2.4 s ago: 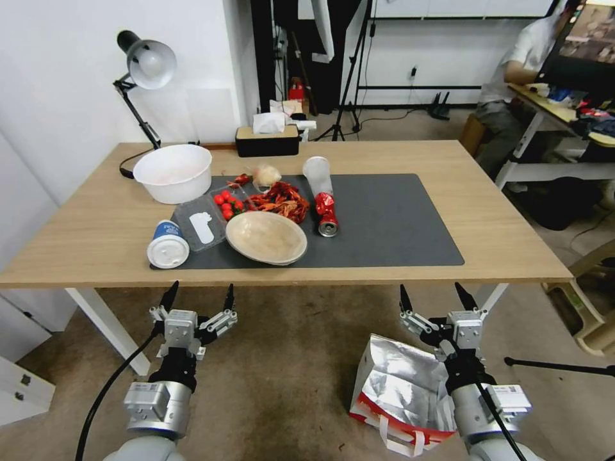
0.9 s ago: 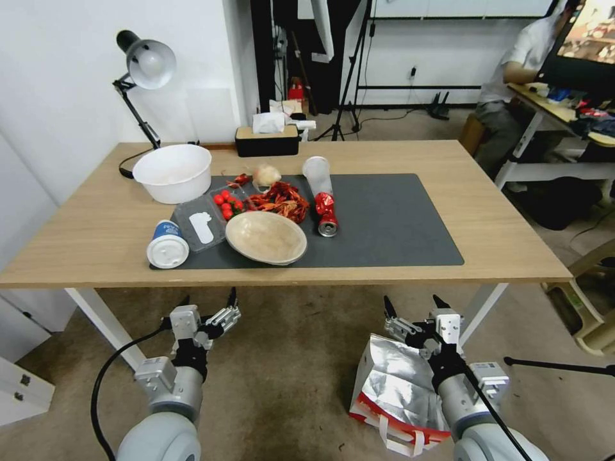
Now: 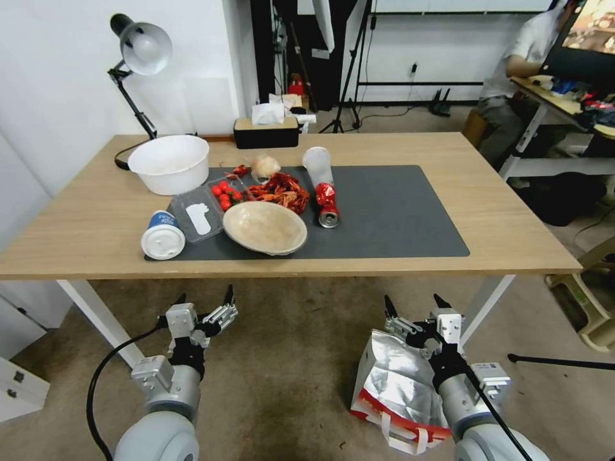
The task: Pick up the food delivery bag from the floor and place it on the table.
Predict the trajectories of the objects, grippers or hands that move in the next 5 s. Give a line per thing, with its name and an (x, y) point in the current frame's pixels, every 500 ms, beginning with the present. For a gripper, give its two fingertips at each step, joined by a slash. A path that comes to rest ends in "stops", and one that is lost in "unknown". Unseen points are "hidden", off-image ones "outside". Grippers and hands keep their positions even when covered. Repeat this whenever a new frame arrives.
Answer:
red and white delivery bag: (406, 388) (406, 386) (408, 383) (410, 381) (412, 379) (415, 377) (417, 374) (419, 372) (422, 369) (425, 366) (428, 363)

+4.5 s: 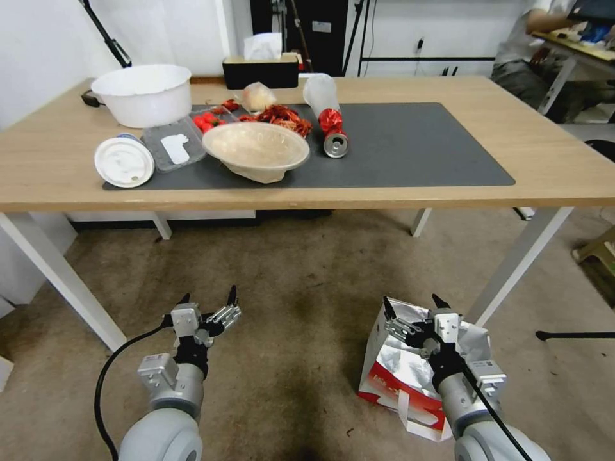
red and white delivery bag: (425, 366) (428, 363) (430, 360) (433, 358) (437, 354) (440, 350) (443, 347) stops
robot's right gripper: (433, 296)/(386, 298) (441, 293)/(393, 296) (441, 295)/(394, 298) (442, 295)/(394, 298) (442, 295)/(395, 298) (442, 296)/(394, 298) (443, 296)/(395, 299) (442, 291)/(395, 296) (437, 248)/(404, 273) (439, 250)/(424, 282) (412, 260)/(406, 293)

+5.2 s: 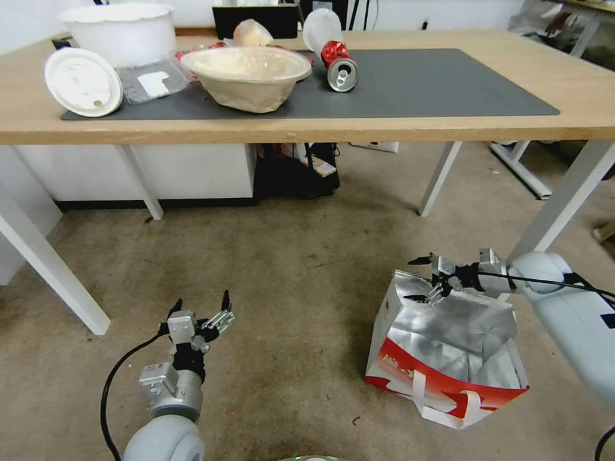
red and white delivery bag: (444, 345) (444, 348) (445, 350) (438, 351) (408, 353) (390, 366) (384, 378) (380, 387) (378, 392) stops
robot's left gripper: (183, 299)/(227, 291) (181, 298)/(225, 289) (178, 298)/(223, 288) (176, 296)/(221, 286) (175, 293)/(220, 282) (173, 291)/(219, 280) stops
robot's right gripper: (410, 264)/(406, 297) (400, 285)/(399, 304) (404, 291)/(403, 293) (405, 282)/(405, 282) (390, 280)/(390, 281) (375, 287)/(375, 287) (373, 296)/(373, 296) (369, 304)/(369, 304) (367, 310)/(367, 311) stops

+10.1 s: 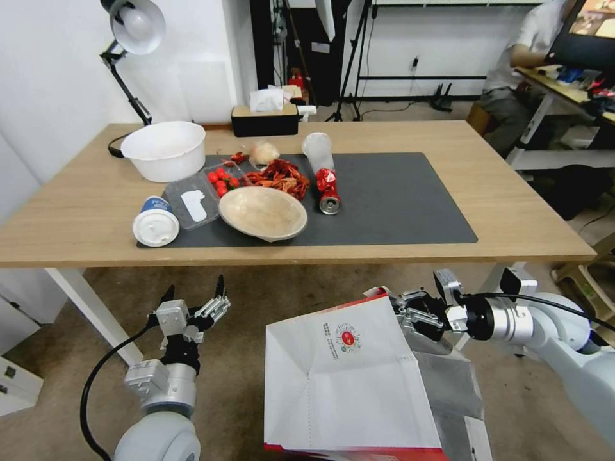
red and white delivery bag: (372, 392) (372, 392) (372, 392) (372, 392) (370, 391) (377, 364) (412, 250) (445, 180) (457, 176) (455, 171) (443, 167)
robot's right gripper: (363, 309)/(363, 309) (363, 309)/(363, 310) (363, 309)/(363, 309) (362, 310)/(362, 310) (362, 309)/(362, 309) (374, 286)/(374, 286) (472, 119)/(472, 119) (519, 104)/(519, 104) (517, 125)/(517, 125) (525, 124)/(522, 122) (528, 123)/(506, 110)

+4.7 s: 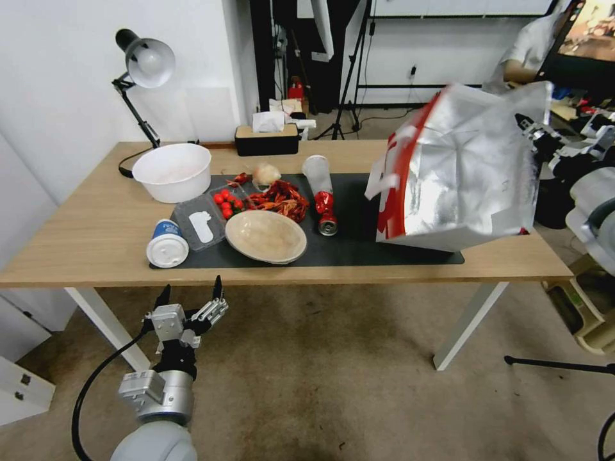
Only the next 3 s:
red and white delivery bag: (455, 168) (435, 166) stops
robot's left gripper: (172, 285)/(220, 276) (169, 282)/(217, 273) (169, 278)/(217, 269) (175, 272)/(223, 266) (183, 284)/(229, 285) (182, 289)/(229, 291) (182, 292)/(228, 295)
robot's right gripper: (529, 122)/(520, 115) (526, 129)/(495, 114) (539, 129)/(489, 127) (495, 175)/(444, 181) (474, 272)/(428, 272) (454, 292)/(410, 293) (453, 290)/(410, 291)

